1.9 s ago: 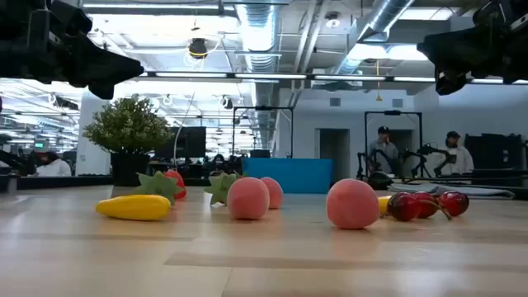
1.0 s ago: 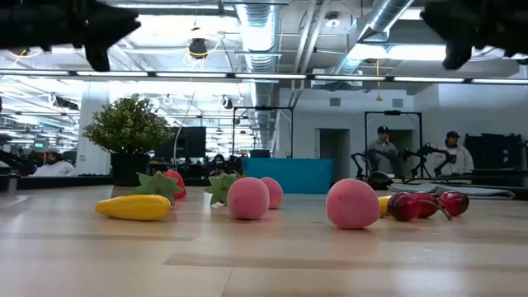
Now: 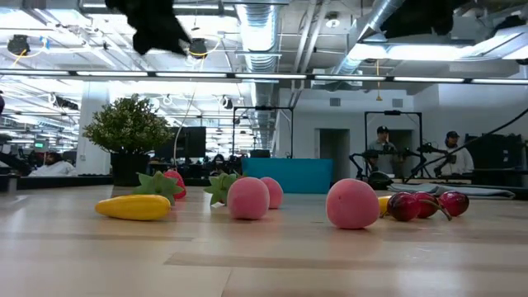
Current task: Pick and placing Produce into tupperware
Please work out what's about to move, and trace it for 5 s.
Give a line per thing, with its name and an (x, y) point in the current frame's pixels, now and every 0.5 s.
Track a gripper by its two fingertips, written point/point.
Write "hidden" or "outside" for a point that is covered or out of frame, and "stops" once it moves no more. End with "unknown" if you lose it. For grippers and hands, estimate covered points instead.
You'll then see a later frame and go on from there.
red toy strawberry: (172, 185) (172, 185) (172, 185) (172, 185) (172, 185) (175, 179) (216, 140) (252, 108) (261, 119) (272, 142) (272, 155)
robot's left gripper: (190, 61)/(193, 50) (174, 120)/(163, 112) (186, 160)/(166, 156) (181, 195)/(159, 194) (182, 194)/(165, 194) (181, 194)/(166, 194) (224, 151)/(215, 150) (264, 105)/(263, 106) (264, 124)/(264, 126) (277, 146)/(277, 149) (276, 159)/(275, 161)

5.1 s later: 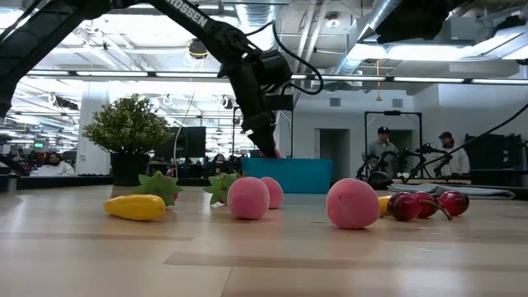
robot's left gripper: (274, 159)/(274, 162) (269, 172)/(268, 175) (266, 181)/(265, 184) (267, 182)/(265, 186) (277, 169)/(275, 173) (287, 118)/(286, 117) (258, 85)/(255, 74) (255, 48)/(252, 30) (244, 84)/(241, 71) (184, 131)/(179, 120) (180, 159)/(171, 151)
robot's right gripper: (378, 34)/(381, 41) (378, 33)/(381, 41) (378, 33)/(381, 40) (378, 33)/(381, 41) (378, 33)/(381, 41) (378, 33)/(381, 41) (378, 33)/(381, 41) (379, 34)/(381, 41) (385, 44)/(387, 49) stops

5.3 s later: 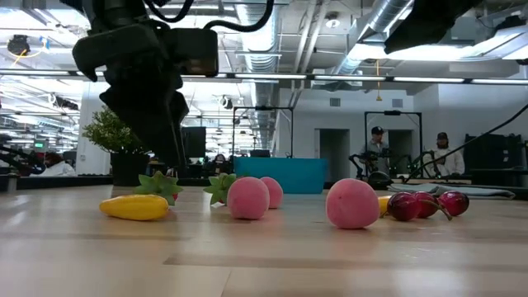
red toy strawberry: (158, 191) (160, 191) (163, 191) (164, 192) (165, 192) (190, 155) (252, 112) (270, 132) hidden hidden hidden
robot's left gripper: (183, 170)/(176, 166) (167, 187)/(158, 185) (171, 185)/(161, 184) (177, 206)/(166, 208) (170, 209)/(164, 209) (199, 171)/(195, 168) (267, 116)/(269, 116) (277, 129)/(282, 130) (270, 165)/(275, 167) (266, 177)/(270, 180) (271, 171)/(278, 173)

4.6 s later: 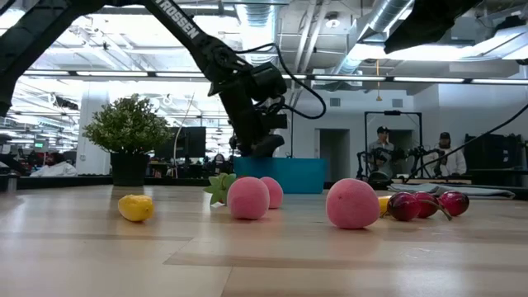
red toy strawberry: (223, 190) (223, 190) (223, 190) (223, 190) (223, 190) (223, 190) (223, 190) (224, 190) (224, 190) (230, 185) (253, 159)
robot's left gripper: (266, 177)/(271, 180) (273, 167)/(282, 169) (286, 124)/(293, 122) (277, 103)/(280, 94) (259, 88)/(256, 73) (241, 133)/(236, 130) (238, 160)/(232, 163) (235, 185)/(227, 188) (237, 187)/(230, 192) (231, 194)/(226, 196) (253, 171)/(252, 170)

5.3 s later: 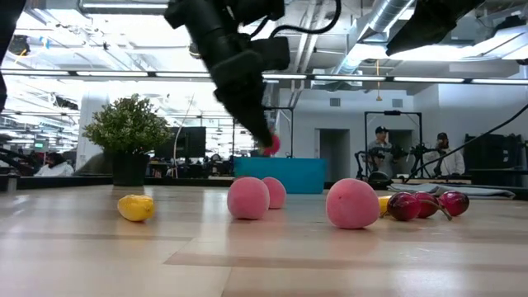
red toy strawberry: (267, 144) (275, 134) (280, 138) hidden hidden hidden hidden hidden hidden hidden hidden
robot's left gripper: (269, 144)/(270, 144) (283, 115)/(286, 116) (282, 139)/(286, 140) (279, 152)/(282, 153) (280, 160)/(284, 161) (281, 160)/(285, 161) (280, 160)/(287, 162) (285, 159)/(292, 160) (303, 131)/(311, 131) (299, 122)/(304, 119) (254, 129)/(270, 128)

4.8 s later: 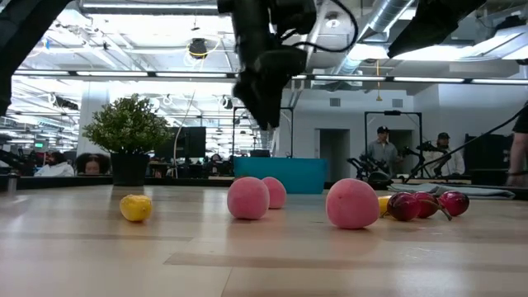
robot's left gripper: (265, 131)/(274, 129) (229, 142)/(249, 145) (227, 167)/(249, 170) (232, 178)/(254, 181) (233, 191)/(255, 194) (239, 194)/(254, 196) (243, 194)/(250, 195) (240, 192)/(255, 195) (250, 187)/(271, 189) (254, 192)/(270, 194) (257, 194)/(271, 195)

